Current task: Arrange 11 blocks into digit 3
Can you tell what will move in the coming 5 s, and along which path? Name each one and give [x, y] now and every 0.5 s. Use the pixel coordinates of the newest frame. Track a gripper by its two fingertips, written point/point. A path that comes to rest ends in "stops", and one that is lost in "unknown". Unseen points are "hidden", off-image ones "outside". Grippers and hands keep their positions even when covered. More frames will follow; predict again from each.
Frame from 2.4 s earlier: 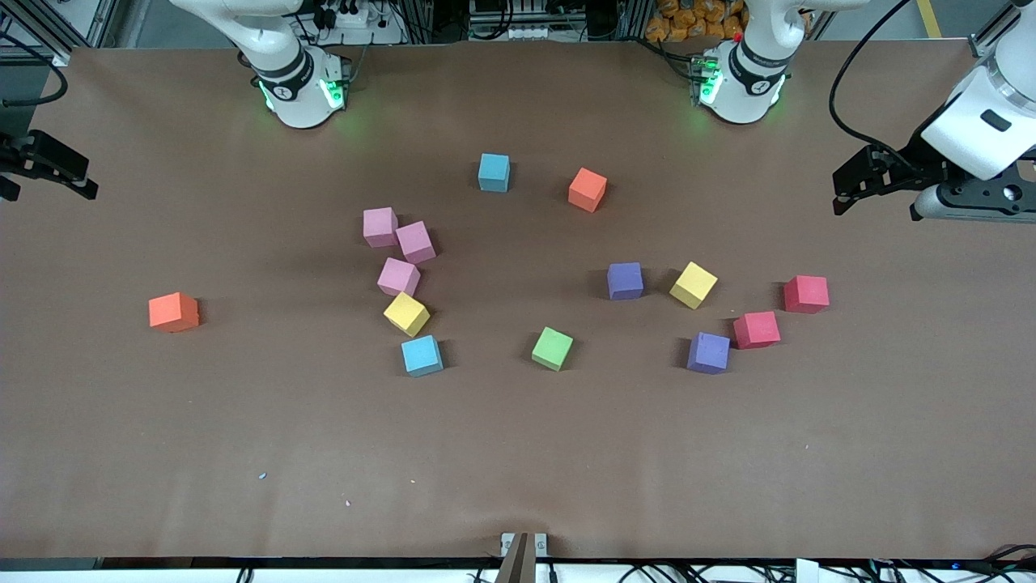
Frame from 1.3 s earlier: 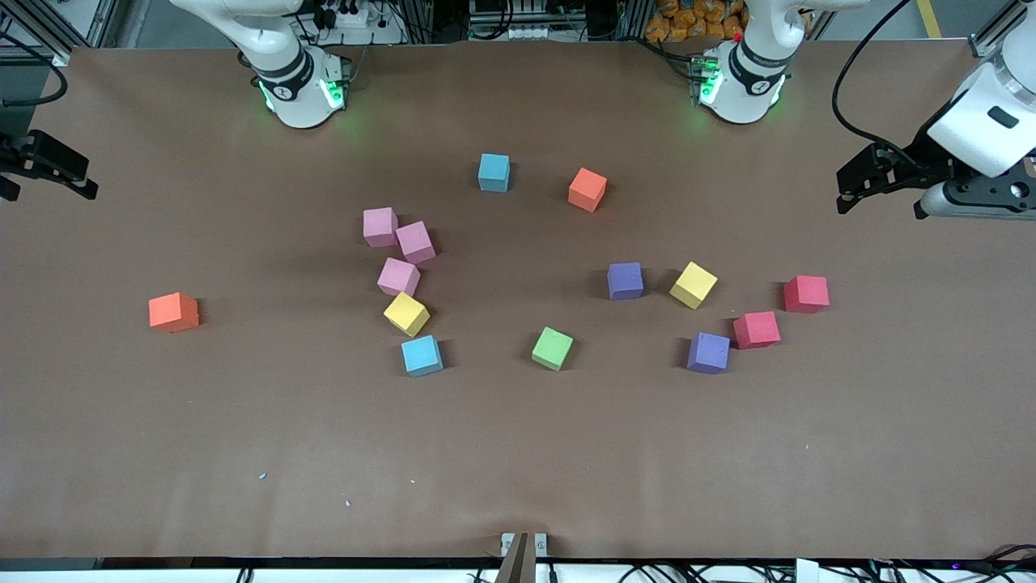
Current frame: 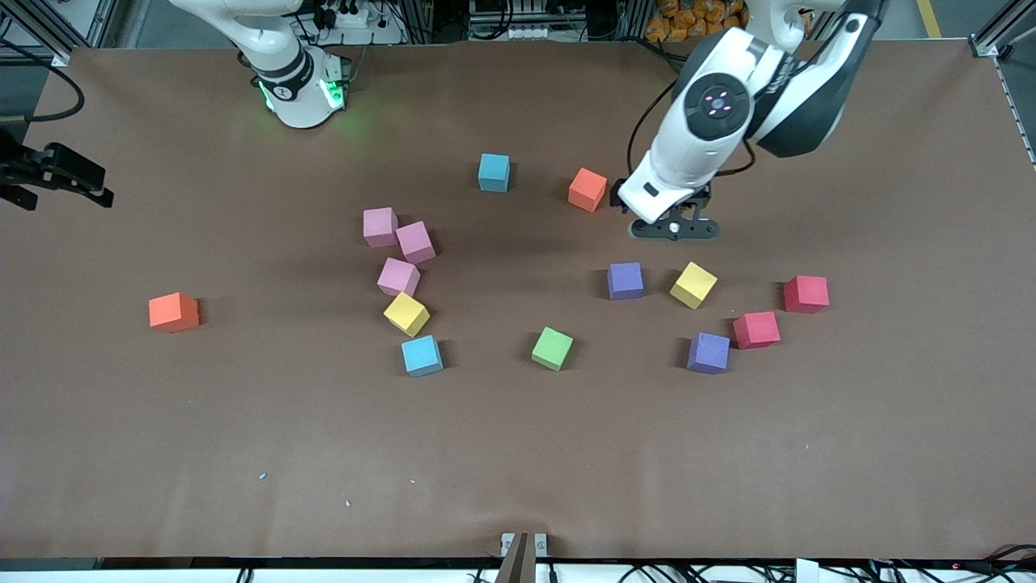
orange block: [588, 189] [588, 189] [588, 189] [588, 190] [588, 191] [588, 193] [584, 197] [578, 201] [552, 188] [533, 183] [527, 181]
robot's left gripper: [625, 211]/[676, 211] [595, 224]/[637, 205] [569, 223]/[597, 194] [583, 219]/[605, 186] [586, 210]/[607, 177] [578, 203]/[598, 171] [581, 203]/[592, 183] [574, 214]/[578, 191] [548, 198]/[547, 175] [531, 195]/[531, 172] [526, 194]/[526, 171]
robot's right gripper: [40, 204]/[110, 201] [110, 216]/[177, 205] [224, 226]/[282, 208] [306, 227]/[356, 214] [380, 233]/[424, 229] [394, 258]/[434, 256] [391, 254]/[431, 251] [393, 249]/[433, 244] [399, 245]/[439, 236] [400, 247]/[432, 237] [406, 247]/[427, 238]

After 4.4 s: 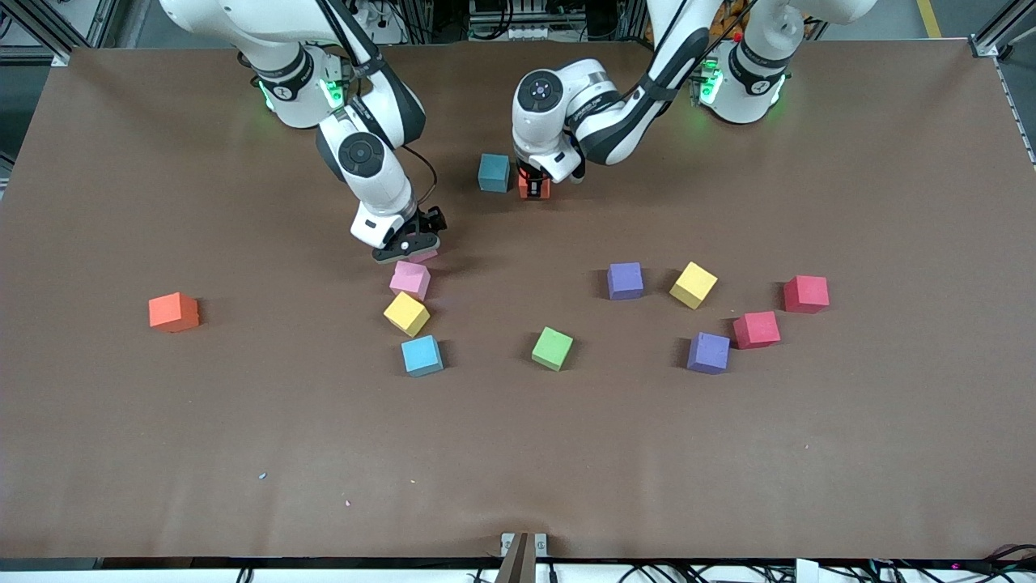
pink block: [421, 245] [421, 245] [440, 219] [461, 189] [455, 183] [449, 177] [444, 172] [444, 172] [449, 174] [456, 176] [461, 178]
robot's left gripper: [532, 195]/[533, 172] [526, 195]/[527, 172] [523, 192]/[524, 170] [519, 192]/[520, 170] [517, 192]/[519, 170] [516, 196]/[518, 163] [518, 191]/[522, 155] [551, 224]/[550, 186] [613, 277]/[606, 236] [641, 293]/[632, 251] [648, 299]/[638, 257]
robot's right gripper: [398, 247]/[434, 237] [405, 247]/[428, 239] [409, 242]/[429, 230] [449, 193]/[465, 177] [440, 184]/[455, 167] [428, 183]/[442, 166] [440, 179]/[446, 160] [442, 179]/[444, 160] [447, 184]/[451, 166] [454, 185]/[459, 167] [458, 186]/[463, 168]

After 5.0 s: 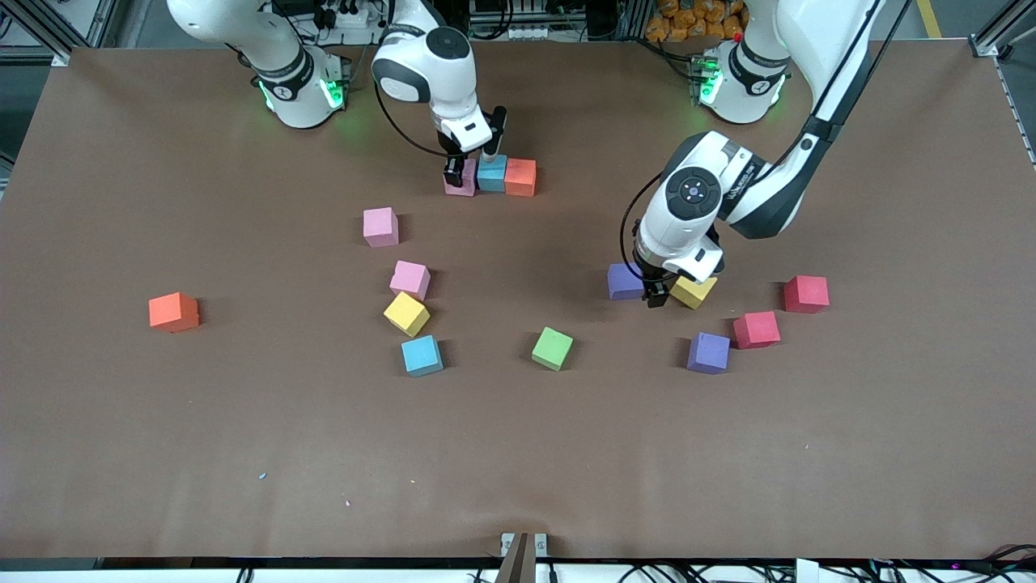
robot's right gripper: [457, 186]/[463, 168] [458, 187]/[464, 169] [460, 185]/[466, 167] [463, 185]/[468, 168] [467, 185]/[473, 168] [469, 185]/[474, 167] [470, 185]/[475, 167] [475, 184]/[481, 164] [479, 187]/[486, 157] stops

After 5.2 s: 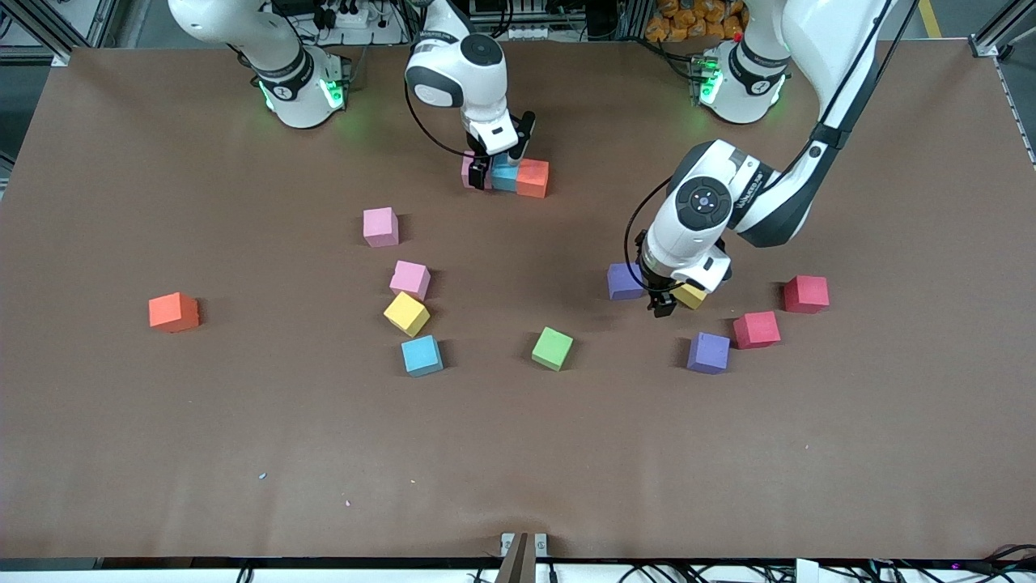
robot's left gripper: [653, 307]/[640, 266] [652, 307]/[640, 265] [652, 307]/[640, 265] [652, 307]/[640, 265] [652, 307]/[639, 265] [641, 305]/[630, 264] [629, 298]/[619, 258] [631, 300]/[621, 261] stops
robot's right gripper: [480, 188]/[492, 158] [483, 188]/[495, 159] [482, 187]/[495, 157] [478, 178]/[492, 148] [461, 159]/[481, 129] [441, 161]/[469, 131] [436, 163]/[463, 133] [427, 182]/[458, 157] [359, 249]/[404, 232] [342, 273]/[387, 259] [348, 255]/[390, 242]

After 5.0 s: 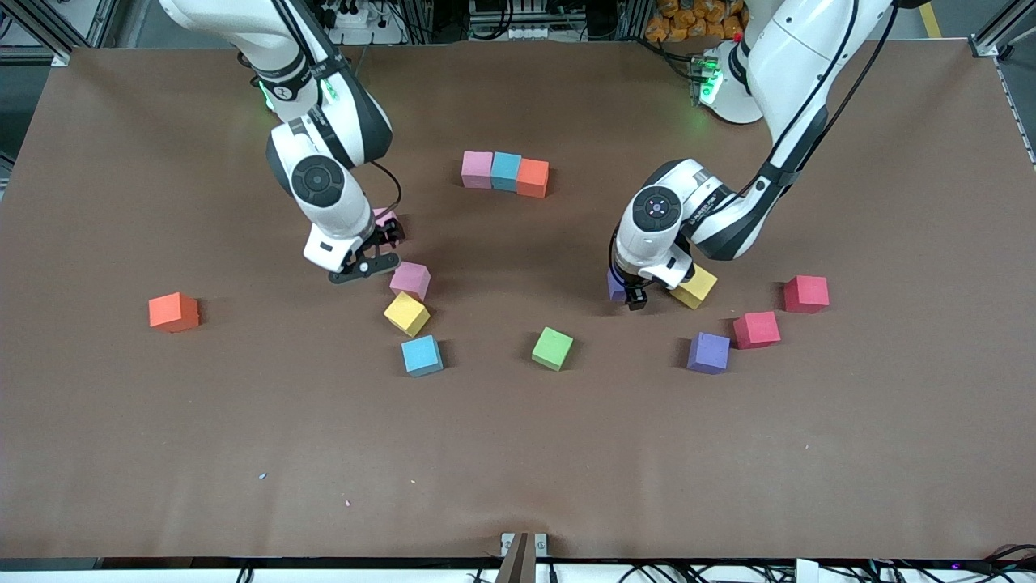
pink block: [380, 227] [382, 228] [382, 228] [382, 228] [382, 228] [391, 223] [404, 215] [434, 208] [461, 205] [470, 204] [472, 200]
purple block: [625, 283] [623, 291] [637, 302] [642, 306] stops
robot's left gripper: [630, 302]/[621, 268] [629, 304]/[622, 281] [640, 314]/[636, 290] [651, 326]/[651, 301] [654, 328]/[656, 303] [646, 328]/[648, 303] stops
robot's right gripper: [348, 258]/[390, 245] [353, 231]/[394, 219] [358, 226]/[397, 215] [360, 228]/[399, 219] [362, 230]/[397, 223] [369, 231]/[392, 226] [384, 217]/[407, 215] [422, 201]/[445, 201] [453, 199]/[476, 201] stops

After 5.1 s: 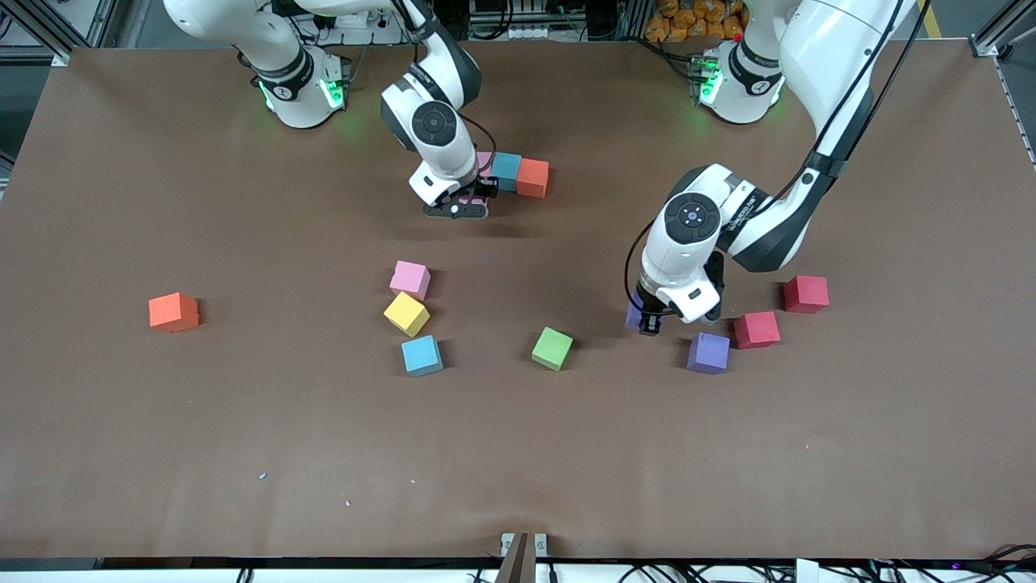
purple block: [643, 311] [643, 312] [644, 312] [644, 313] [644, 314] [647, 317] [650, 322] [654, 327] stops
robot's left gripper: [645, 328]/[648, 303] [645, 328]/[648, 303] [646, 329]/[648, 304] [646, 330]/[648, 304] [646, 331]/[648, 306] [649, 334]/[651, 309] [657, 340]/[657, 314] [660, 344]/[659, 318] [668, 346]/[666, 320] stops
robot's right gripper: [460, 199]/[482, 199] [462, 196]/[484, 197] [463, 195]/[485, 195] [462, 195]/[486, 195] [458, 193]/[497, 195] [460, 202]/[501, 202] [425, 238]/[468, 229] [382, 277]/[427, 269] [381, 280]/[424, 286] [384, 286]/[421, 291] [392, 288]/[416, 291]

